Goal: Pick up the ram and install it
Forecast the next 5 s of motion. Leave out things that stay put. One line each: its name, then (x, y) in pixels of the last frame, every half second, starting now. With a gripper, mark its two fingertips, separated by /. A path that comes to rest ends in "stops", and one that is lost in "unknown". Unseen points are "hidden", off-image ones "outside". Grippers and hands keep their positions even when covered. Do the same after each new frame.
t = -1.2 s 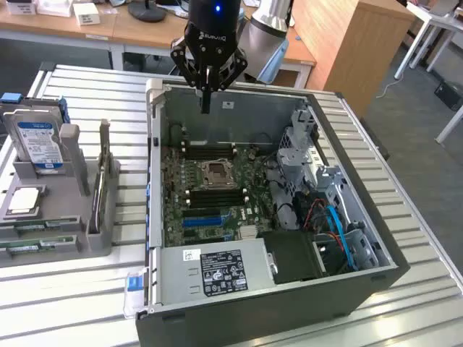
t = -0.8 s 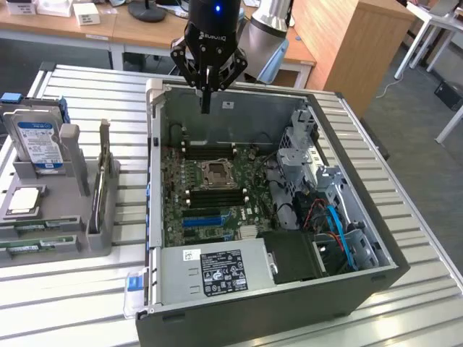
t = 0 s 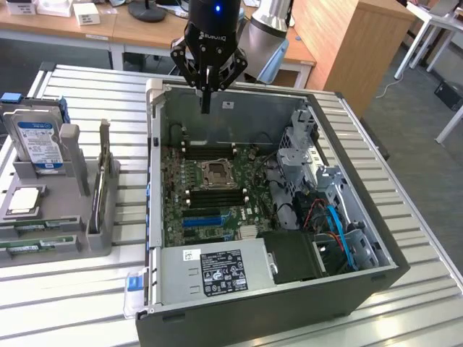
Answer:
black Robotiq gripper: (203, 113)/(208, 113) (196, 113)/(201, 113) (190, 112)/(194, 112) (183, 112)/(187, 112) (177, 112)/(181, 112) (173, 111)/(177, 111) (166, 111)/(170, 111) (158, 111)/(163, 111) (149, 110)/(154, 110) (141, 110)/(146, 110) (132, 110)/(137, 110)

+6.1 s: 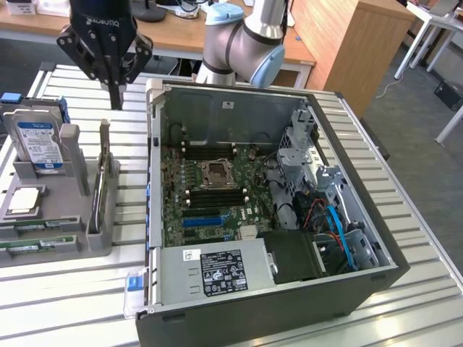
black Robotiq gripper: (114, 109)/(119, 109) (105, 109)/(111, 109) (96, 108)/(101, 108) (86, 108)/(91, 108) (75, 107)/(80, 107) (61, 107)/(66, 107) (46, 106)/(51, 106) (32, 106)/(38, 106) (20, 105)/(26, 105) (13, 105)/(19, 105) (9, 105)/(15, 105)

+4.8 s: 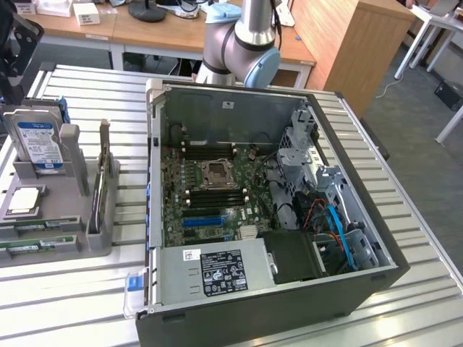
black Robotiq gripper: (9, 105)/(15, 105) (9, 105)/(14, 105) (7, 105)/(13, 105) (6, 105)/(11, 105) (1, 104)/(6, 104) (0, 104)/(5, 104) (0, 104)/(5, 104) (0, 107)/(5, 107) (0, 110)/(4, 110) (0, 113)/(4, 113) (0, 117)/(3, 117)

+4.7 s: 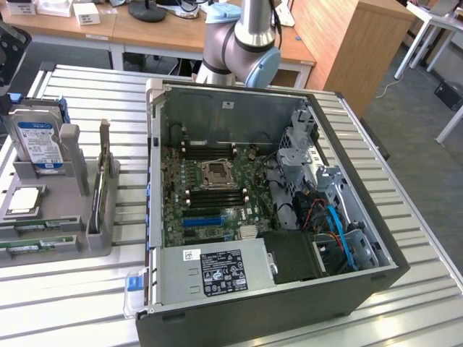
black Robotiq gripper: (0, 115)/(4, 115) (0, 119)/(3, 119) (0, 122)/(3, 122) (0, 125)/(3, 125) stops

